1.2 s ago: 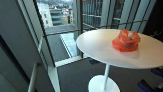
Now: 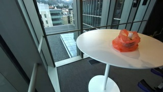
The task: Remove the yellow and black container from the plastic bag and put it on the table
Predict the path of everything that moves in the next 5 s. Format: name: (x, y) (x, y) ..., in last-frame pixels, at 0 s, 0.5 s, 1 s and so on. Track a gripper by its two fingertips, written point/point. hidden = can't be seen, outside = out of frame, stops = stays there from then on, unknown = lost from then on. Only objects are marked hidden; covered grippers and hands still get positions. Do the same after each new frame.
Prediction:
gripper: (145, 5)/(136, 7) (140, 15)/(130, 17) (139, 18)/(128, 20) (136, 24)/(126, 26) (134, 32)/(124, 33) (135, 37)/(125, 38) (135, 38)/(125, 39) (135, 35)/(125, 36) (134, 35)/(124, 35) (132, 37)/(122, 37) (132, 39)/(122, 39)

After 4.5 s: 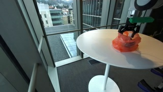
yellow and black container: (128, 42) (128, 42) (128, 42) (130, 38) (134, 30) (139, 24) (146, 29) (146, 36) (145, 40) (143, 42) (143, 42)
gripper: (132, 37)/(122, 37) (132, 39)/(122, 39) (131, 40)/(125, 40) (131, 37)/(125, 37) (134, 29)/(128, 29) (142, 23)/(136, 23) (149, 28)/(142, 29) (147, 36)/(141, 37) (147, 39)/(140, 39) (148, 35)/(137, 36) (149, 26)/(137, 28)

